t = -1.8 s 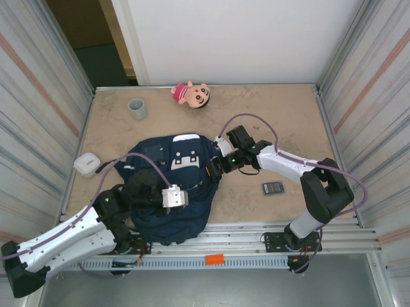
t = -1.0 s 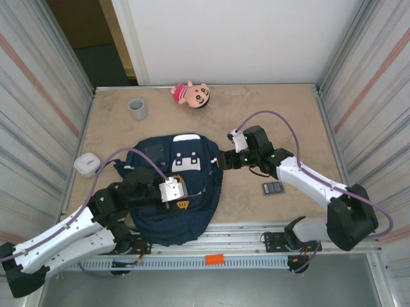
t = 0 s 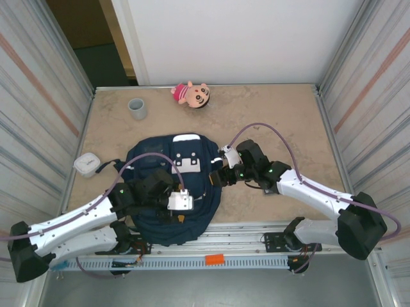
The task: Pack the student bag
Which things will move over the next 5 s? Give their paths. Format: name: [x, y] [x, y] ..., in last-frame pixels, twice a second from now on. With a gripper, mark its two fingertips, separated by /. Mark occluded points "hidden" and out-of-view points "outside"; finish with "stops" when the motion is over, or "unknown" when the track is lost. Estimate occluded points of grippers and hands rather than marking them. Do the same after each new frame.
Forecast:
left gripper: [183, 218]/[183, 187] [181, 205]/[180, 190] [175, 196]/[174, 191] [176, 197]/[175, 192] [176, 197]/[175, 192] [176, 197]/[175, 192] [177, 197]/[175, 192] [177, 197]/[176, 192] [177, 197]/[176, 192] [177, 196]/[176, 191] [177, 194]/[176, 189]
right gripper: [211, 182]/[210, 177] [220, 175]/[229, 165] [225, 169]/[239, 156] [213, 189]/[218, 167] [202, 191]/[204, 171] [203, 189]/[205, 174] [203, 187]/[205, 177] [204, 185]/[205, 179] [203, 188]/[204, 176] [204, 186]/[205, 179] [206, 181]/[207, 178]

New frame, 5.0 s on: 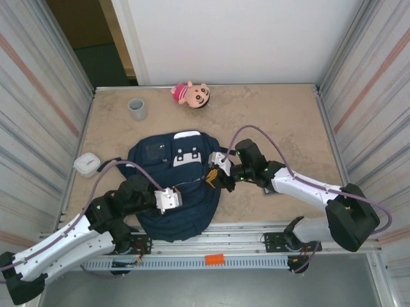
navy blue backpack: [174, 184] [174, 184] [176, 180] [175, 179] [174, 178] [175, 177] [175, 176] [175, 175] stops
left gripper: [177, 194]/[176, 189] [177, 194]/[176, 189] [183, 189]/[182, 184] [183, 188]/[182, 183] [183, 187]/[181, 182] [184, 184]/[183, 179] [185, 182]/[183, 177] [187, 180]/[185, 175] [191, 179]/[189, 174] stops

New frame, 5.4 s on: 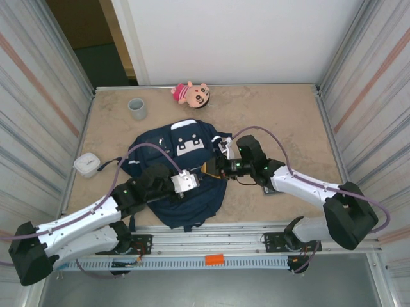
navy blue backpack: [179, 173] [187, 171] [203, 168] [209, 165] [208, 165] [208, 164] [210, 164] [212, 164] stops
left gripper: [194, 178]/[192, 173] [200, 177]/[198, 172] [209, 176]/[207, 170] [213, 177]/[212, 171] [215, 178]/[213, 173] [217, 178]/[215, 174] [207, 180]/[205, 175] [197, 182]/[196, 177] [193, 183]/[192, 177] stops
right gripper: [202, 171]/[202, 167] [211, 172]/[212, 169] [222, 173]/[223, 170] [223, 172]/[224, 169] [219, 172]/[221, 168] [216, 171]/[217, 167] [222, 169]/[223, 165] [228, 168]/[229, 164] [224, 169]/[225, 165] [212, 173]/[214, 169] [201, 177]/[202, 173]

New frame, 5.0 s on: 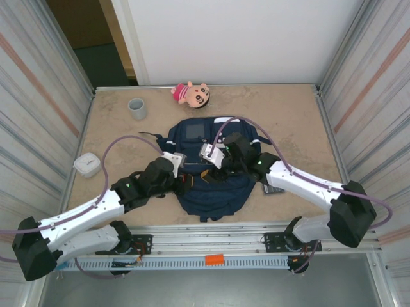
navy blue backpack: [214, 166] [213, 166] [214, 169] [215, 171] [217, 172] [218, 173] [216, 174] [210, 177] [206, 178] stops
left gripper: [192, 184]/[192, 178] [184, 175]/[183, 169] [184, 171]/[184, 166] [184, 167]/[184, 163] [193, 168]/[193, 165] [203, 169]/[203, 166] [205, 167]/[205, 164] [196, 167]/[195, 164] [190, 165]/[189, 162] stops
right gripper: [201, 177]/[202, 173] [204, 166]/[205, 162] [207, 166]/[208, 161] [210, 166]/[211, 160] [212, 166]/[212, 160] [212, 165]/[213, 159] [211, 162]/[213, 154] [219, 155]/[220, 146] [243, 154]/[245, 148] [263, 169]/[274, 174] [266, 175]/[285, 191]

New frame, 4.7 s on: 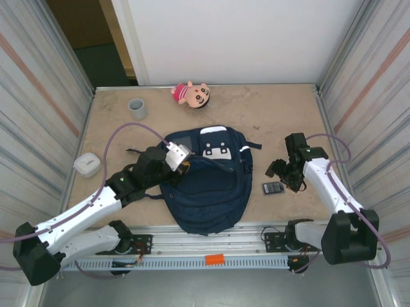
small dark calculator: [273, 188] [272, 187] [271, 184] [269, 179] [267, 177] [267, 175] [266, 175] [269, 178] [263, 152] [229, 169] [206, 179]
right gripper: [267, 175]/[285, 189] [266, 176]/[285, 193] [264, 175]/[284, 194] [262, 175]/[282, 191] [258, 172]/[280, 188] [257, 170]/[277, 183] [257, 172]/[275, 181] [263, 174]/[276, 182] [253, 161]/[259, 149] [227, 181]/[229, 160] [210, 192]/[210, 168]

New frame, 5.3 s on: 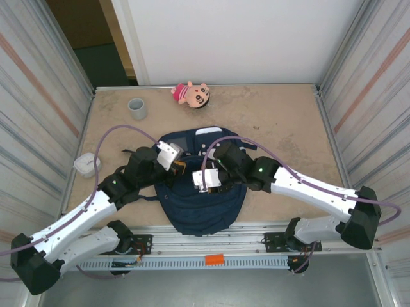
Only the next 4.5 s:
navy blue backpack: [201, 180] [201, 180] [202, 180] [203, 180] [209, 177] [220, 169] stops
small dark calculator: [202, 180] [199, 177] [200, 174] [202, 174] [209, 169] [221, 160] stops
left gripper: [186, 166]/[185, 162] [186, 166]/[185, 162] [188, 167]/[187, 163] [191, 168]/[190, 165] [194, 167]/[193, 164] [191, 170]/[190, 167] [191, 175]/[187, 169] [193, 178]/[187, 168] [194, 176]/[186, 161] [193, 173]/[184, 157]
right gripper: [208, 191]/[208, 169] [208, 190]/[209, 165] [211, 180]/[216, 152] [207, 168]/[212, 153] [212, 154]/[215, 147] [223, 143]/[225, 139] stops

